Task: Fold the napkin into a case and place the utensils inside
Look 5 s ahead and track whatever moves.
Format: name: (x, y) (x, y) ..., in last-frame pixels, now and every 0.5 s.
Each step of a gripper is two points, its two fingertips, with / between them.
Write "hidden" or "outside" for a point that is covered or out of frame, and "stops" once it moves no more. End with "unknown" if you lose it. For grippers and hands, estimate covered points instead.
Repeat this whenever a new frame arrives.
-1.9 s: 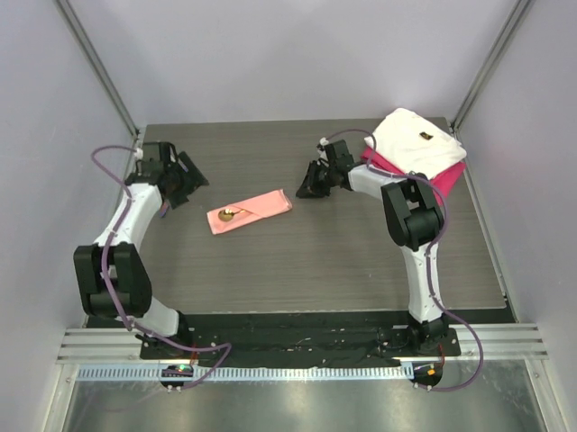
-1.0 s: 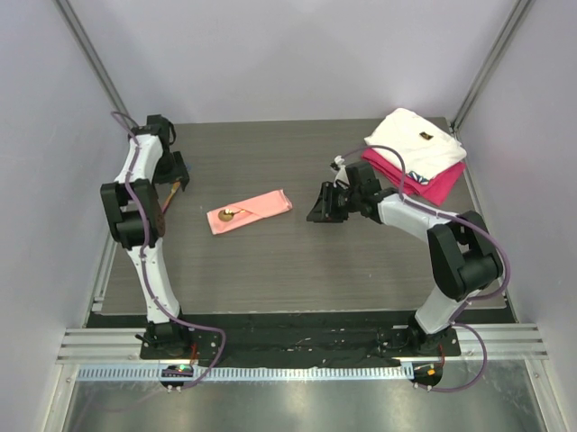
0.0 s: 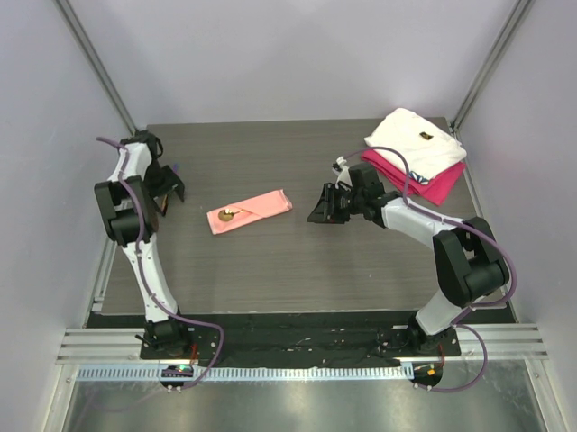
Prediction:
iridescent knife: (169, 190) (167, 217) (165, 224) (166, 230) (172, 235) (181, 239) (197, 242) (219, 252) (236, 255) (246, 253) (262, 251)
robot's left gripper: (164, 213)/(182, 201) (184, 214)/(195, 205) (165, 205)/(177, 190) (161, 216)/(184, 202) (166, 218)/(186, 208) (179, 223)/(184, 221) (187, 229)/(187, 228) (216, 233)/(216, 232) (232, 231)/(233, 231) (233, 230)/(234, 230) (238, 232)/(240, 231)
robot's right gripper: (309, 219)/(315, 220) (309, 218)/(316, 219) (309, 218)/(315, 219) (309, 222)/(316, 223) (310, 224)/(317, 225) (311, 224)/(317, 225) (295, 228)/(306, 228) (246, 251)/(255, 250) (233, 247)/(237, 247) (238, 251)/(242, 251) (250, 250)/(257, 248)

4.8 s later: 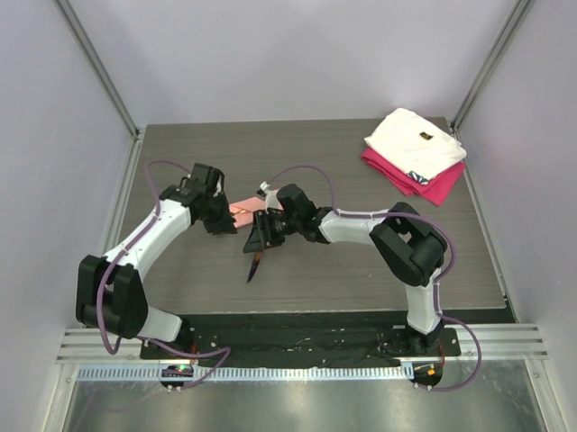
iridescent knife: (260, 250) (266, 253) (271, 252) (277, 251) (282, 254) (286, 259) (287, 262) (285, 263) (286, 264) (284, 265) (278, 267)
robot's left gripper: (236, 231)/(236, 231) (251, 249)/(268, 247) (266, 241)/(280, 240) (278, 239)/(278, 239) (282, 243)/(282, 243) (288, 247)/(289, 247) (288, 250)/(288, 250) (285, 251)/(286, 251) (286, 251)/(286, 251) (285, 251)/(285, 251) (276, 253)/(278, 253)
robot's right gripper: (244, 251)/(250, 250) (296, 210)/(310, 211) (315, 232)/(330, 232) (318, 237)/(333, 239) (302, 238)/(316, 244) (288, 231)/(298, 238) (284, 233)/(291, 237) (281, 236)/(287, 238) (282, 238)/(286, 239) (281, 239)/(285, 239) (275, 241)/(278, 241)

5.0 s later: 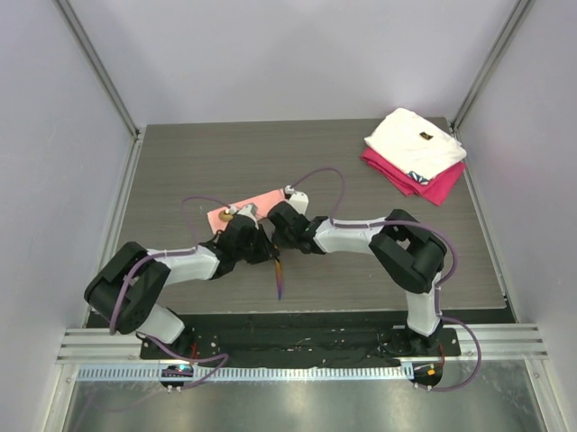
iridescent knife: (278, 267) (279, 275) (287, 268) (296, 231) (298, 221) (297, 226) (295, 231) (293, 236) (291, 240) (292, 229) (293, 221)
robot's left gripper: (276, 253)/(278, 253) (257, 261)/(274, 258) (266, 267)/(281, 264) (277, 254)/(290, 252) (297, 244)/(305, 241) (299, 251)/(299, 251) (282, 255)/(282, 255) (277, 262)/(277, 262) (274, 255)/(276, 256) (245, 248)/(260, 248) (250, 238)/(266, 239)
robot's right gripper: (275, 241)/(278, 241) (273, 247)/(275, 248) (289, 240)/(290, 241) (300, 201)/(301, 202) (299, 191)/(300, 192) (305, 194)/(310, 196) (304, 211)/(324, 219) (291, 223)/(306, 231) (293, 218)/(296, 220) (304, 208)/(306, 212) (302, 204)/(304, 209)

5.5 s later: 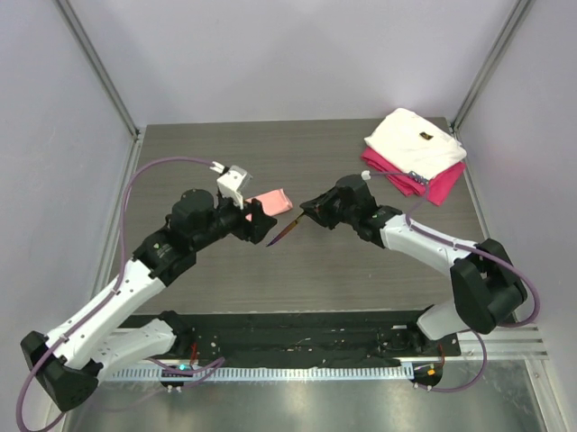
iridescent knife: (295, 223) hidden hidden hidden hidden (285, 212) (254, 214) (265, 229) (268, 236) (268, 240) (272, 241)
robot's left gripper: (258, 208)/(277, 220) (281, 223)/(291, 242) (276, 221)/(285, 237) (282, 222)/(287, 233) (283, 221)/(286, 226) (276, 221)/(277, 222) (238, 225)/(240, 227) (247, 241)/(248, 243) (251, 245)/(253, 247) stops
robot's right gripper: (303, 207)/(306, 211) (307, 194)/(310, 199) (313, 201)/(316, 206) (312, 202)/(315, 207) (312, 201)/(315, 206) (306, 195)/(316, 210) (300, 183)/(324, 194) (292, 233)/(305, 205) (294, 245)/(293, 211) (285, 245)/(281, 220) (282, 234)/(281, 230)

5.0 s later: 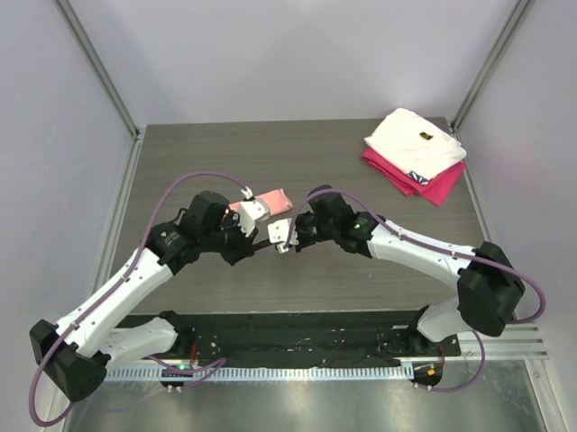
iridescent knife: (271, 241) (276, 236) (274, 232) (279, 240) (282, 246) (282, 246) (283, 246) (283, 244) (282, 241) (283, 240) (276, 236)
robot's left gripper: (252, 248)/(253, 250) (231, 229)/(254, 236) (230, 234)/(241, 231) (242, 233)/(254, 247) (252, 230)/(259, 248) (261, 242)/(266, 260) (262, 242)/(267, 260) (264, 242)/(269, 259) (258, 237)/(264, 257) (258, 243)/(262, 253) (260, 244)/(260, 247)
robot's right gripper: (282, 233)/(281, 230) (285, 234)/(285, 229) (286, 231)/(286, 227) (286, 237)/(285, 232) (294, 243)/(292, 238) (294, 239)/(293, 235) (294, 239)/(293, 234) (299, 241)/(297, 237) (289, 236)/(288, 231) (291, 238)/(290, 233) (293, 239)/(291, 225)

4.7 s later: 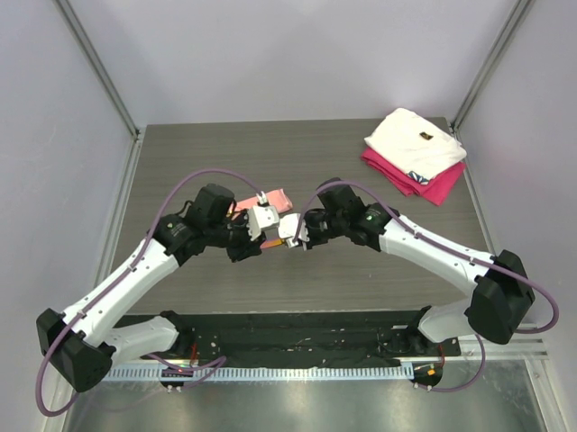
iridescent knife: (284, 240) (272, 234) (233, 228) (216, 229) (220, 235) (221, 232) (222, 229) (225, 227) (225, 228) (225, 228) (225, 220)
robot's left gripper: (260, 245)/(262, 251) (253, 240)/(255, 243) (212, 231)/(214, 233) (206, 234)/(208, 236) (211, 241)/(212, 243) (209, 236)/(211, 238) (211, 233)/(213, 236) (215, 231)/(216, 233) (216, 233)/(218, 236) (217, 234)/(219, 236) (207, 235)/(209, 238)
robot's right gripper: (292, 238)/(291, 233) (293, 244)/(293, 213) (294, 203)/(312, 178) (293, 184)/(318, 171) (294, 184)/(320, 172) (294, 185)/(318, 172) (294, 187)/(318, 174) (294, 187)/(318, 174) (293, 187)/(318, 174) (293, 188)/(317, 174) (274, 184)/(300, 175)

